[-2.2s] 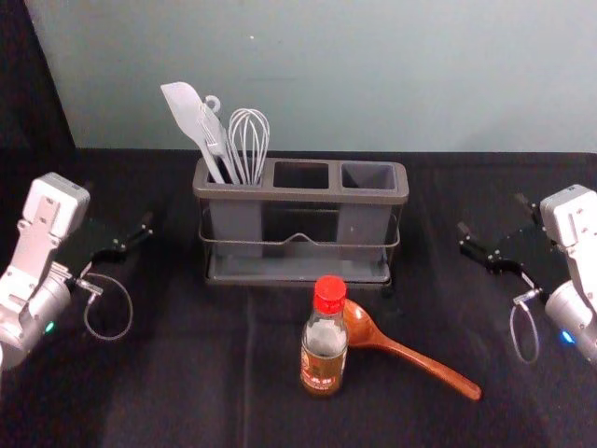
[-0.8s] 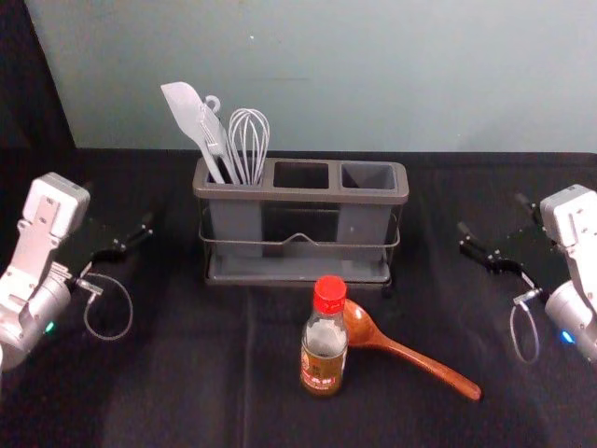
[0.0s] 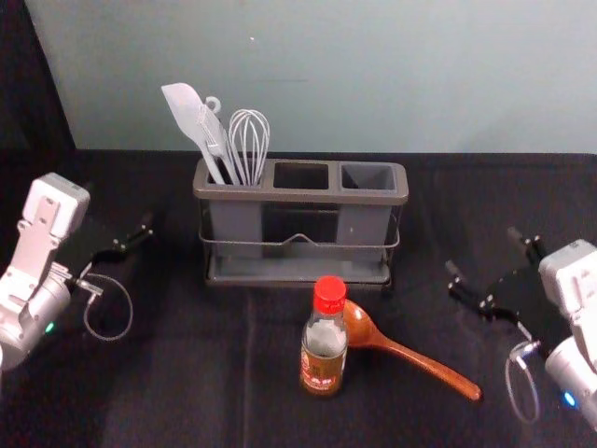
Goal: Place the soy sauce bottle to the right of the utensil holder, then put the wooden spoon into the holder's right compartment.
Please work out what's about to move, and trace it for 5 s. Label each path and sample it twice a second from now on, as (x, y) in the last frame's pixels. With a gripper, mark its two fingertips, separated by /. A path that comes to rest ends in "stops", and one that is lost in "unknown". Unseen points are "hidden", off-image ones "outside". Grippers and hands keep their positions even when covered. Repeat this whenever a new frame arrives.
soy sauce bottle with red cap: (324, 338) (324, 338) (324, 338) (324, 338) (324, 338) (324, 338) (336, 317) (395, 288) (438, 249) (452, 222) (439, 216)
robot's right gripper: (456, 266)/(513, 234) (423, 301)/(481, 261) (382, 327)/(434, 281) (335, 332)/(385, 281) (294, 314)/(344, 265) (302, 306)/(336, 273) (316, 289)/(336, 271) (385, 246)/(407, 230) (455, 201)/(477, 189) (452, 171)/(473, 161) (439, 171)/(460, 162)

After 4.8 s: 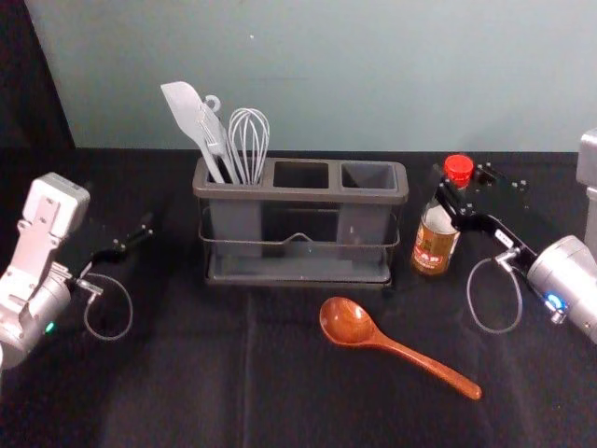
soy sauce bottle with red cap: (441, 217) (435, 216) (434, 215) (431, 216) (426, 219) stops
robot's right gripper: (441, 171)/(461, 162) (435, 172)/(455, 163) (434, 174)/(454, 165) (432, 172)/(453, 163) (428, 177)/(448, 168) (420, 176)/(461, 158) (423, 165)/(480, 139) (372, 202)/(427, 169) (339, 265)/(391, 227) (343, 289)/(394, 252) (342, 288)/(393, 251)

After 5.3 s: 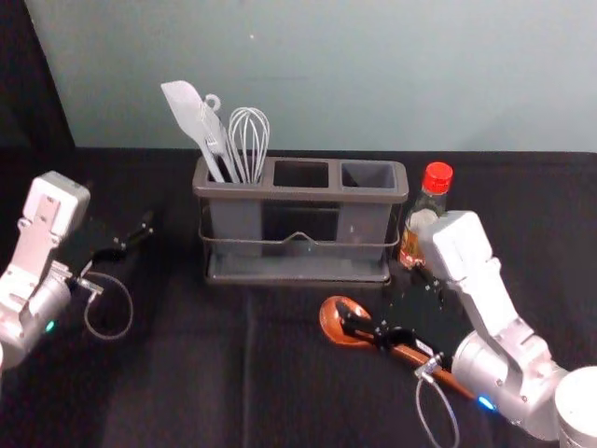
wooden spoon: (392, 345) (392, 345) (392, 345) (392, 345) (392, 345) (392, 345) (392, 345) (393, 343) (398, 331) (408, 308) (430, 256)
robot's right gripper: (343, 308)/(394, 268) (343, 331)/(390, 292) (331, 339)/(376, 302) (329, 336)/(373, 302) (322, 335)/(366, 301) (320, 337)/(364, 303) (323, 339)/(366, 304) (324, 340)/(364, 308) (330, 335)/(368, 305) (344, 294)/(389, 262) (376, 230)/(429, 202)

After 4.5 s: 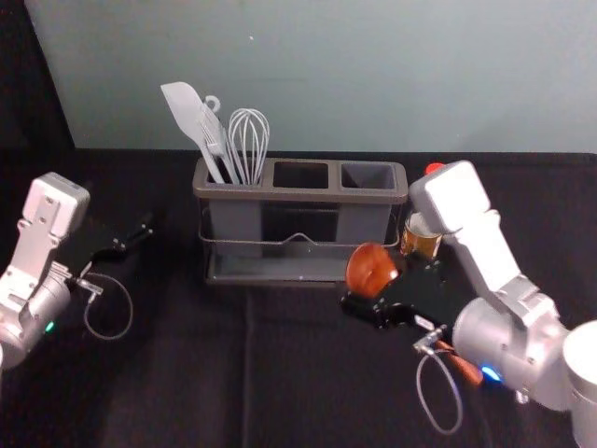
wooden spoon: (408, 308) (430, 256) (436, 246) (435, 246) (413, 210) (397, 137) (381, 79) (367, 78) (359, 90) (365, 108) (369, 126)
robot's right gripper: (344, 294)/(389, 262) (376, 230)/(429, 202) (388, 215)/(443, 191) (387, 216)/(442, 191) (364, 183)/(420, 157) (344, 83)/(402, 62) (340, 40)/(396, 19) (330, 42)/(379, 21) (321, 55)/(369, 36) (331, 69)/(379, 54) (338, 85)/(386, 72)

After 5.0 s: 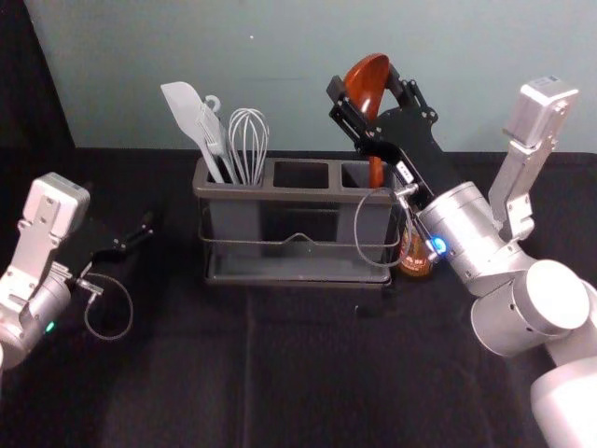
wooden spoon: (369, 126) (364, 149) (359, 164) (354, 171) stops
robot's right gripper: (338, 85)/(386, 72) (331, 108)/(379, 94) (329, 121)/(382, 106) (328, 118)/(384, 103) (333, 72)/(393, 54) (416, 24)/(480, 10) (514, 56)/(578, 51) (503, 144)/(561, 138) (469, 178)/(525, 163) (463, 189)/(518, 172) (463, 189)/(518, 172)

